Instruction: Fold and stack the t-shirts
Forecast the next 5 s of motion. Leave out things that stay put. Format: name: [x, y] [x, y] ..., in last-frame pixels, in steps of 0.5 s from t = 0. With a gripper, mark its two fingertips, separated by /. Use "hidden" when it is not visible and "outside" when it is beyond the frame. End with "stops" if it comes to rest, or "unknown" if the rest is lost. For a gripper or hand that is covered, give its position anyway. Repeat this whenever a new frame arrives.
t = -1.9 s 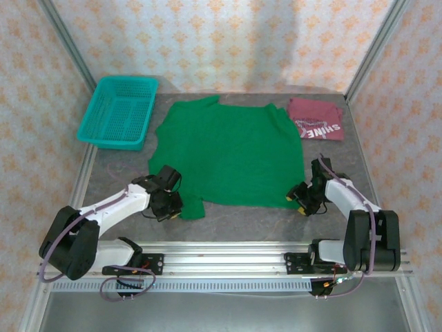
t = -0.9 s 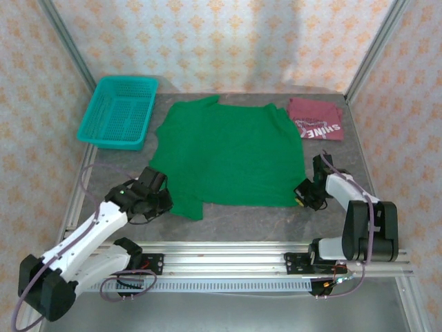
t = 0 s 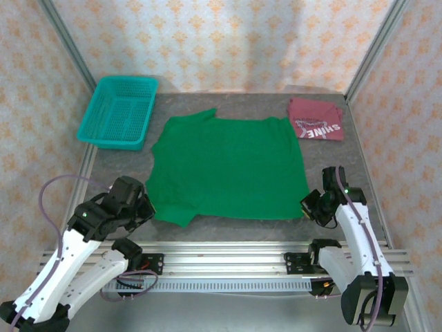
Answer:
green t-shirt: [226, 168] [226, 160] [227, 157] [227, 157] [227, 156] [228, 156] [228, 156] [227, 152] [237, 154] [245, 163] [249, 171]
robot's left gripper: [151, 211]/[151, 211] [159, 183]/[159, 183] [169, 158]/[169, 158] [179, 144]/[179, 144] [164, 130]/[180, 129] [155, 164]/[171, 158] [176, 174]/[179, 173] [178, 174]/[180, 172] [171, 174]/[174, 172] [164, 181]/[167, 179] [196, 183]/[207, 179]
robot's right gripper: [306, 212]/[306, 212] [305, 192]/[305, 192] [303, 184]/[303, 184] [304, 183]/[304, 183] [300, 158]/[307, 166] [295, 163]/[303, 172] [268, 184]/[268, 185] [264, 174]/[265, 174] [280, 171]/[285, 177] [288, 181]/[295, 189] [286, 183]/[298, 198]

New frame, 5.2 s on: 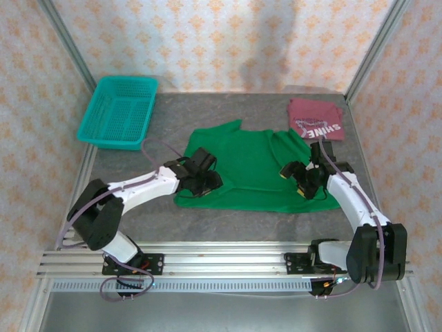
robot's left gripper: [209, 189]/[219, 184] [216, 194]/[222, 190] [222, 190]/[225, 188] [223, 184]/[223, 184] [225, 163]/[225, 163] [234, 157]/[237, 157] [206, 149]/[225, 143] [202, 172]/[208, 170] [187, 175]/[196, 171] [175, 181]/[185, 176] [168, 166]/[183, 158]
robot's right gripper: [284, 176]/[298, 190] [282, 178]/[297, 191] [281, 181]/[296, 194] [280, 180]/[294, 193] [279, 181]/[293, 194] [278, 186]/[292, 199] [278, 186]/[292, 199] [254, 167]/[263, 173] [233, 164]/[237, 167] [240, 160]/[240, 160] [252, 141]/[261, 147]

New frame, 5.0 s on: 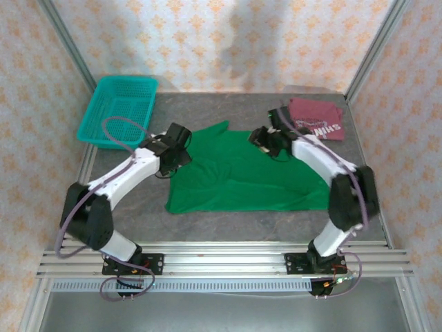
green t-shirt: [244, 171] [244, 171] [244, 171] [243, 170] [242, 170] [242, 170] [240, 170] [239, 180] [240, 185] stops
robot's left gripper: [168, 166]/[183, 159] [183, 183]/[199, 177] [173, 199]/[187, 193] [151, 210]/[165, 201] [142, 213]/[156, 201] [164, 187]/[180, 178] [175, 198]/[181, 194] [151, 212]/[159, 207] [144, 220]/[153, 215] [148, 167]/[167, 158] [185, 116]/[201, 114]
robot's right gripper: [251, 142]/[260, 148] [297, 185]/[298, 186] [298, 196]/[300, 198] [289, 175]/[297, 186] [306, 169]/[316, 183] [316, 166]/[328, 180] [307, 189]/[309, 192] [304, 203]/[306, 205] [303, 215]/[307, 221] [308, 167]/[321, 180] [299, 139]/[309, 144]

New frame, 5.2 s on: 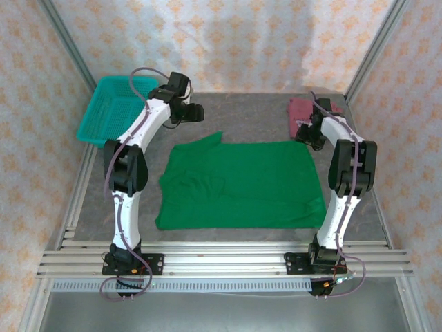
robot's left gripper: [184, 119]/[200, 117] [186, 120]/[200, 119] [190, 123]/[204, 121] [199, 132]/[212, 132] [202, 134]/[207, 135] [205, 133]/[205, 133] [207, 151]/[207, 151] [192, 163]/[210, 162] [196, 158]/[211, 154] [202, 158]/[214, 156] [204, 158]/[212, 157]
robot's right gripper: [299, 141]/[309, 144] [300, 139]/[306, 142] [300, 140]/[300, 140] [302, 137]/[302, 137] [302, 136]/[302, 136] [302, 137]/[302, 137] [303, 143]/[303, 143] [301, 153]/[301, 153] stops

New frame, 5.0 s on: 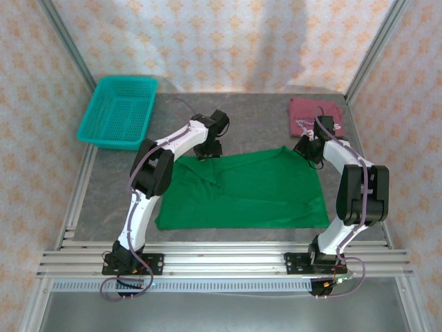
green t-shirt: [242, 191] [242, 191] [242, 190] [242, 190] [242, 190] [241, 189] [239, 184] [239, 182] [240, 188] [240, 194] [240, 197]
robot's left gripper: [204, 158]/[212, 157] [205, 158]/[205, 158] [199, 154]/[204, 154] [200, 152]/[205, 152] [204, 153]/[204, 153] [196, 148]/[196, 148] [172, 118]/[172, 118] [165, 120]/[165, 120] [157, 142]/[157, 142] [153, 171]/[153, 171] [155, 188]/[155, 188]
robot's right gripper: [300, 152]/[300, 152] [300, 152]/[300, 152] [300, 152]/[300, 152] [300, 152]/[300, 152] [300, 152]/[300, 152] [302, 150]/[302, 150] [308, 137]/[308, 137] [309, 138]/[309, 138] [311, 149]/[311, 149] [314, 170]/[314, 170] [315, 184]/[315, 184]

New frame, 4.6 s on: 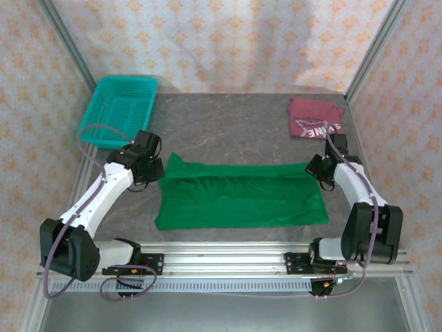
robot's left gripper: [153, 174]/[153, 174] [155, 191]/[155, 191] [151, 201]/[166, 196] [165, 180]/[182, 177] [187, 180]/[198, 183] [192, 182]/[200, 184] [196, 188]/[198, 189] [197, 186]/[197, 186] [202, 209]/[207, 211] [192, 173]/[211, 174] [146, 149]/[164, 142]
robot's right gripper: [315, 172]/[315, 172] [316, 186]/[316, 186] [314, 187]/[324, 197] [295, 166]/[308, 180] [288, 170]/[301, 182] [288, 170]/[301, 182] [288, 170]/[301, 182] [288, 170]/[301, 182] [288, 170]/[301, 182] [290, 170]/[304, 183] [303, 162]/[310, 166]

